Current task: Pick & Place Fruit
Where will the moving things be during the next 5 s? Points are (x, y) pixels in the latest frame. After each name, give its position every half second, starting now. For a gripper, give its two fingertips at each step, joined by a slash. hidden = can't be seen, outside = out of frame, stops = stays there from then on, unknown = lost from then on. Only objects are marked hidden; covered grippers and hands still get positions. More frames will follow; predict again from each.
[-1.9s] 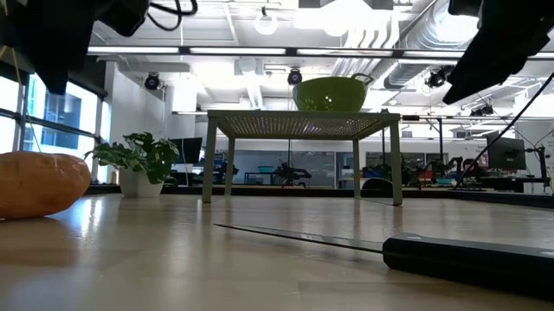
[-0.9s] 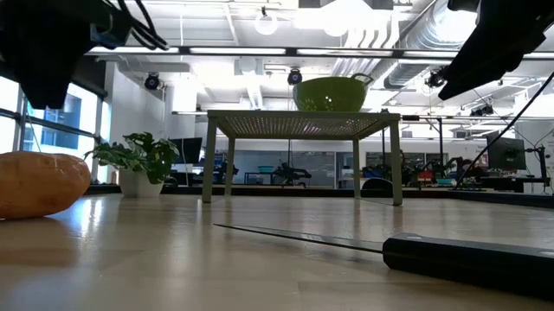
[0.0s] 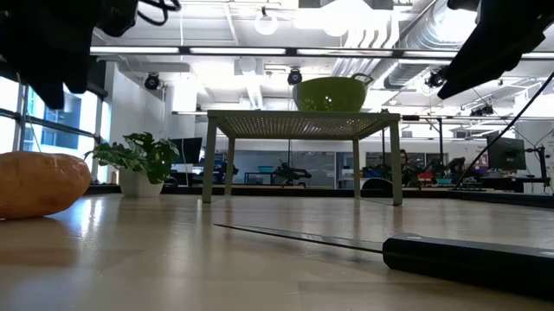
sweet potato: (31, 185) (31, 185) (31, 185) (28, 185) (27, 186) (22, 185) (19, 185) (17, 184) stops
robot's left gripper: (61, 108)/(82, 95) (43, 139)/(62, 136) (31, 152)/(50, 156) (32, 151)/(48, 156) (43, 150)/(58, 155) (42, 151)/(57, 157) (41, 155)/(62, 157) (46, 157)/(68, 153) (45, 157)/(60, 154) (42, 157)/(52, 154) (29, 156)/(31, 152)
robot's right gripper: (445, 79)/(441, 95) (445, 76)/(440, 94) (445, 76)/(440, 94) (444, 76)/(440, 94) (445, 76)/(440, 94) (445, 76)/(440, 94) (445, 76)/(440, 94) (438, 65)/(435, 88) (432, 53)/(429, 82) (430, 49)/(427, 79) (429, 46)/(426, 78)

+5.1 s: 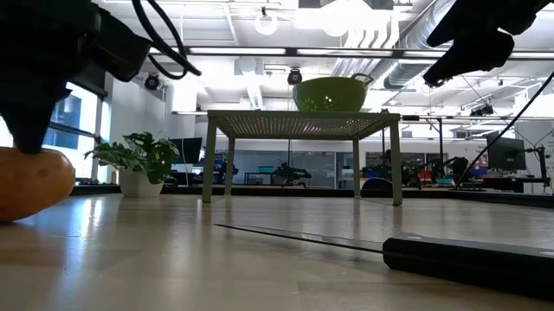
sweet potato: (13, 184) (13, 184) (13, 184) (13, 184) (22, 171) (46, 140) (103, 91) (174, 45) (229, 20) (274, 0) hidden
robot's left gripper: (27, 156)/(29, 152) (18, 156)/(18, 151) (10, 161)/(0, 158) outside (2, 205)/outside (35, 181)/(18, 181) (132, 111)/(130, 91) (200, 67)/(204, 39) (271, 27)/outside outside outside
robot's right gripper: (429, 46)/(426, 78) (429, 46)/(426, 78) (429, 46)/(426, 78) (429, 46)/(426, 78) (428, 45)/(426, 77) (428, 45)/(426, 77) (429, 46)/(424, 76) outside/(400, 31) outside outside/(368, 6) outside

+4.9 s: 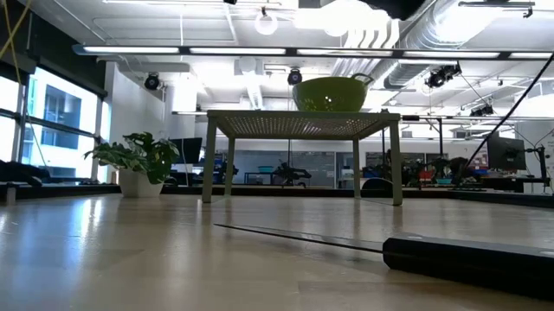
sweet potato: hidden hidden hidden hidden hidden hidden hidden hidden hidden (302, 11) (322, 17)
robot's left gripper: outside outside outside outside outside outside outside outside outside (274, 9)/outside (244, 29)/outside
robot's right gripper: outside outside outside outside outside outside outside outside outside/(280, 1) (279, 17)/(288, 36) (312, 32)/(320, 48)

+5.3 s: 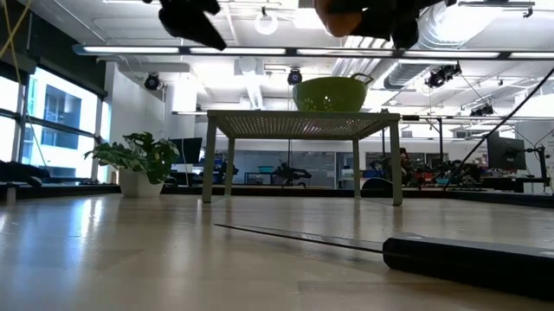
sweet potato: (338, 10) (344, 11) (350, 13) (337, 45) (322, 68) (321, 83) hidden hidden hidden hidden hidden
robot's left gripper: (224, 47)/(218, 13) (198, 67)/(183, 32) (194, 70)/(179, 37) (194, 70)/(178, 38) (194, 70)/(178, 38) (193, 71)/(178, 39) (188, 74)/(172, 45) (173, 83)/(155, 53) (130, 71)/(76, 16) (28, 56)/outside outside
robot's right gripper: (326, 12)/(333, 29) (334, 0)/(342, 16) (335, 9)/(345, 22) (328, 60)/(339, 68) (317, 78)/(328, 85) (313, 85)/(326, 92) (312, 80)/(328, 89) (332, 43)/(344, 57) (345, 35)/(353, 52) (346, 28)/(354, 49) (343, 25)/(352, 47)

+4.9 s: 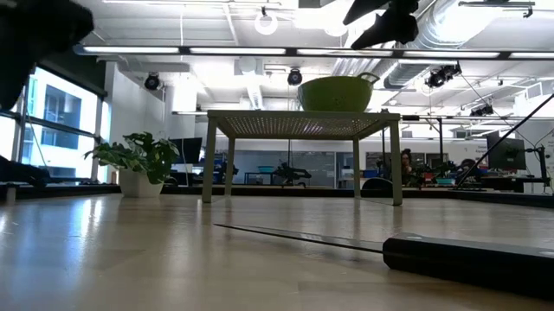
sweet potato: hidden hidden hidden hidden hidden hidden hidden (127, 53) (195, 38) (245, 5) (261, 0)
robot's left gripper: outside outside outside outside outside outside (111, 81)/(49, 74) (154, 79)/(117, 80) (228, 22)/(207, 13) outside outside
robot's right gripper: (344, 26)/(353, 48) (339, 19)/(349, 43) (338, 19)/(348, 42) (339, 16)/(348, 41) (340, 11)/(349, 37) (362, 8)/(362, 36) (404, 26)/(392, 52) (420, 32)/(401, 63) (414, 30)/(394, 64) outside/(349, 26) outside/(300, 5)

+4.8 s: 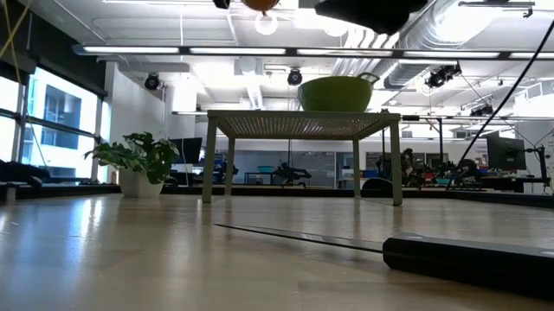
sweet potato: (261, 0) hidden hidden hidden hidden (281, 0) (290, 8) (319, 15) (340, 26) (343, 40) (342, 55)
robot's left gripper: outside outside outside outside outside outside outside (256, 38)/(244, 11) (240, 61)/(220, 34) (228, 76)/(210, 49) (229, 75)/(211, 47)
robot's right gripper: outside/(316, 10) outside outside outside outside outside (277, 0)/(282, 22) (307, 15)/(315, 31) (330, 27)/(339, 38) (341, 45)/(351, 53) (340, 61)/(351, 67)

